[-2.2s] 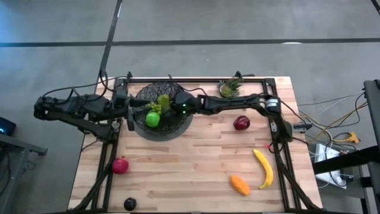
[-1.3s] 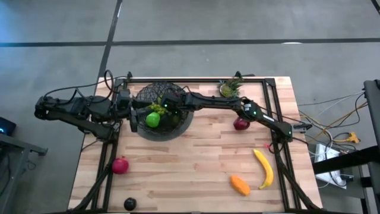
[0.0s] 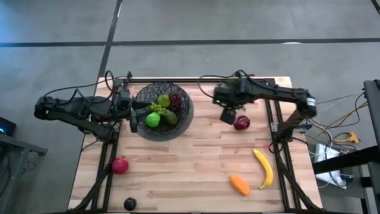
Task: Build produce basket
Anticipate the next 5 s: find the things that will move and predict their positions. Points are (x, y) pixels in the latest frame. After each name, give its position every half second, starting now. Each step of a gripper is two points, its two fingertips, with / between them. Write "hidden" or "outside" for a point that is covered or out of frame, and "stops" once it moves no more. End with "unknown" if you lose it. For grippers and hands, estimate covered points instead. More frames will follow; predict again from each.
dark red apple: (242, 123) (242, 123) (241, 123) (240, 123) (232, 120) (209, 111) (195, 109) (182, 107) (178, 107) (180, 109) (182, 111)
robot's left gripper: (151, 104)/(153, 109) (153, 105)/(155, 110) (157, 107)/(160, 112) (159, 108)/(161, 113) (159, 108)/(161, 113) (159, 107)/(161, 112) (151, 101)/(153, 106) (150, 101)/(151, 106) (150, 101)/(152, 106) (151, 101)/(153, 106) (156, 105)/(158, 110)
robot's right gripper: (226, 110)/(230, 102) (243, 118)/(251, 113) (235, 123)/(247, 119) (230, 126)/(242, 121) (226, 124)/(234, 119) (202, 110)/(208, 104) (178, 108)/(182, 99) (180, 110)/(184, 99) (179, 110)/(184, 97) (192, 123)/(197, 108) (232, 154)/(243, 146)

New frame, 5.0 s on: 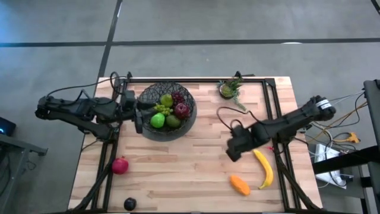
yellow banana: (266, 169) (266, 169) (262, 169) (247, 159) (225, 141) (203, 123) (195, 112) (194, 107) (194, 102) stops
robot's left gripper: (156, 105)/(158, 110) (159, 106)/(161, 112) (159, 107)/(161, 112) (163, 107)/(165, 113) (170, 112)/(170, 120) (180, 118)/(179, 133) (187, 117)/(187, 132) (184, 109)/(189, 121) (185, 108)/(189, 116) (185, 111)/(186, 113) (184, 109)/(184, 111)
robot's right gripper: (232, 154)/(243, 146) (253, 160)/(260, 155) (254, 159)/(257, 157) (233, 145)/(236, 144) (203, 114)/(204, 113) (200, 99)/(201, 100) (201, 94)/(202, 94) (203, 86)/(204, 87) stops

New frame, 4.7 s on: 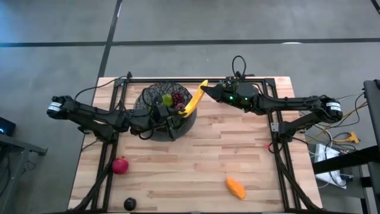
yellow banana: (194, 101) (193, 102) (169, 110) (155, 117) (155, 119) (156, 122) (156, 125) stops
robot's left gripper: (185, 110)/(185, 112) (182, 111)/(183, 112) (153, 107)/(154, 108) (150, 116)/(151, 117) (159, 112)/(159, 112) (158, 113)/(158, 113) (157, 113)/(157, 113) (150, 101)/(152, 104) (144, 96)/(146, 100) (144, 99)/(146, 102) (147, 104)/(149, 106)
robot's right gripper: (204, 85)/(204, 86) (203, 87)/(204, 87) (206, 81)/(208, 81) (203, 85)/(204, 85) (201, 91)/(203, 91) (201, 91)/(202, 91) (201, 92)/(202, 92) (201, 92)/(202, 92) (200, 99)/(202, 98) (220, 166)/(223, 162) (231, 191)/(236, 184)

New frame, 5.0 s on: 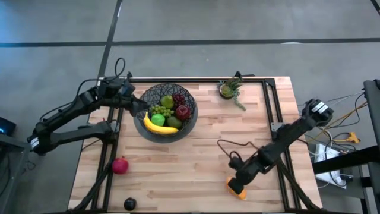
orange mango: (236, 188) (237, 187) hidden (163, 97) (156, 95) (152, 93) (154, 95) stops
robot's left gripper: (147, 104)/(149, 106) (147, 104)/(149, 106) (149, 101)/(150, 104) (148, 100)/(150, 103) (147, 98)/(149, 100) (147, 98)/(150, 100) (147, 98)/(150, 100) (146, 97)/(148, 100) (148, 110)/(150, 112) (143, 140)/(146, 142) (122, 163)/(126, 165)
robot's right gripper: (231, 191)/(236, 184) (230, 195)/(233, 187) (213, 160)/(215, 153) (165, 99)/(168, 96) (153, 88)/(157, 86) (149, 88)/(154, 88) (149, 86)/(156, 85) (165, 78)/(174, 70) (195, 113)/(200, 100) (210, 125)/(215, 113) (212, 127)/(217, 116)

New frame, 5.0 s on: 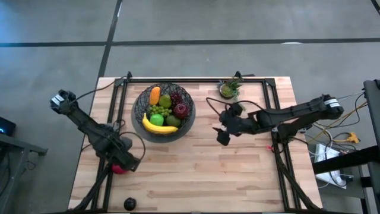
red pomegranate: (120, 166) (120, 166) (120, 168) hidden (160, 133) (158, 106) hidden hidden (145, 107) stops
robot's left gripper: (122, 163)/(126, 165) (112, 160)/(126, 164) (115, 163)/(130, 167) (122, 166)/(134, 171) (153, 141)/(163, 146) (150, 99)/(161, 104) (140, 97)/(152, 101) (137, 102)/(152, 105) (141, 91)/(155, 96) (153, 123)/(163, 133) (121, 168)/(134, 179)

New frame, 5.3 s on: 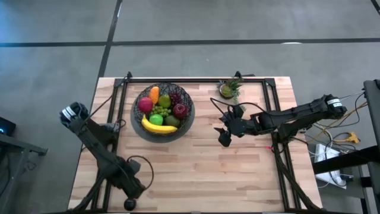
black plum: (130, 204) hidden hidden (136, 199) (148, 175) (161, 132) (168, 107) stops
robot's left gripper: (118, 182)/(132, 192) (114, 206)/(131, 211) (116, 202)/(132, 208) (122, 202)/(132, 206) (150, 173)/(157, 176) (166, 112)/(174, 115) (164, 110)/(172, 113) (163, 108)/(174, 113) (159, 102)/(170, 107) (166, 109)/(176, 114) (167, 111)/(178, 116)
robot's right gripper: (214, 128)/(218, 120) (214, 128)/(218, 120) (214, 127)/(218, 119) (214, 127)/(218, 119) (212, 126)/(216, 118) (210, 125)/(215, 118) (210, 126)/(215, 118) (212, 126)/(216, 119) (227, 132)/(230, 124) (237, 135)/(237, 133) (250, 130)/(250, 130)

